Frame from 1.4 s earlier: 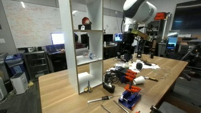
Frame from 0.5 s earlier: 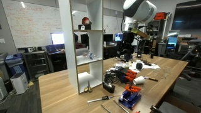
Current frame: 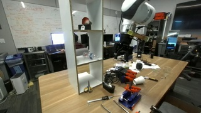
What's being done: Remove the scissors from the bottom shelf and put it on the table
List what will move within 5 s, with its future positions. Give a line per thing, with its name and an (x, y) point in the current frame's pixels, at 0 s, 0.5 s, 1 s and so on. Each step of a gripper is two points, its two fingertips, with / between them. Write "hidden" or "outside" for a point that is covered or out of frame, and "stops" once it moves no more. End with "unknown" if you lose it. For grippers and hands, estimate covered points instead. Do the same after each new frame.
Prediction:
gripper: (126, 60)/(116, 59) (119, 63)/(107, 62) (114, 69)/(102, 69) (112, 74)/(101, 75) (106, 77)/(96, 77) (100, 79)/(91, 79) (97, 82)/(89, 82) (95, 84)/(86, 84) (94, 85)/(86, 86) (95, 85)/(87, 85) (94, 85)/(88, 86)

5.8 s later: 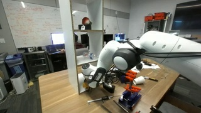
yellow-handled scissors: (89, 87) (91, 88) (94, 89) (96, 91) (86, 107) hidden hidden hidden hidden hidden (82, 112)
gripper: (92, 84)/(91, 84) (95, 84)/(93, 84) (99, 87)/(97, 87) (99, 88)/(97, 88) (87, 102)/(84, 103) outside outside outside outside (89, 111)/outside (96, 93)/(86, 101)

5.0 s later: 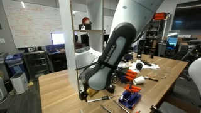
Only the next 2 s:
gripper: (96, 93)/(86, 101) (110, 73)/(102, 81) (131, 63)/(123, 68) (147, 58)/(136, 59) (149, 57)/(138, 57)

